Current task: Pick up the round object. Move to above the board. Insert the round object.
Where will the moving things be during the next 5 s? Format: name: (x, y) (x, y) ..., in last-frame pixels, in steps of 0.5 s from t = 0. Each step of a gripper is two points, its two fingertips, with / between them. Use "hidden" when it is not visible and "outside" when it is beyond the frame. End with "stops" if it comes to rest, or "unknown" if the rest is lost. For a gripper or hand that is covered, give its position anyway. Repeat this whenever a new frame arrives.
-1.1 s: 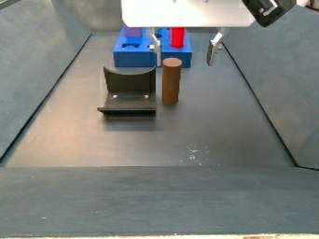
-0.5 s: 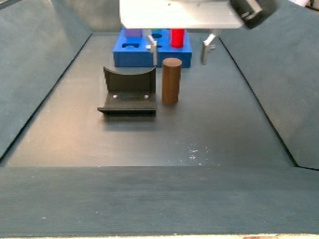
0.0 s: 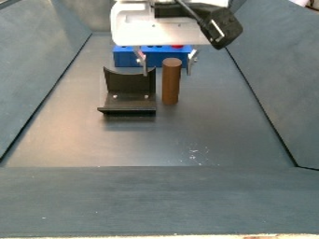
brown cylinder: (171, 81) (168, 80) (171, 81) (175, 82) (190, 76) (220, 53) (227, 27) (219, 3) (202, 0) hidden hidden
robot gripper: (146, 76)/(188, 75) (159, 81)/(178, 80) (162, 82)/(181, 81) (165, 83)/(186, 82) (180, 77)/(202, 76) (209, 54)/(235, 52) outside outside outside outside outside

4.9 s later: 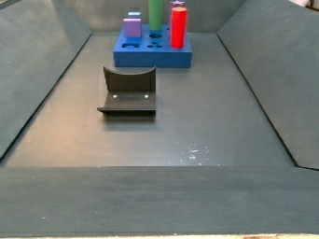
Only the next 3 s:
brown cylinder: hidden hidden hidden (153, 11) (154, 14) (156, 19) (157, 22)
robot gripper: outside outside outside (145, 10)/(159, 10) (146, 13)/(161, 13) (149, 18)/(163, 18) (150, 21)/(164, 21)

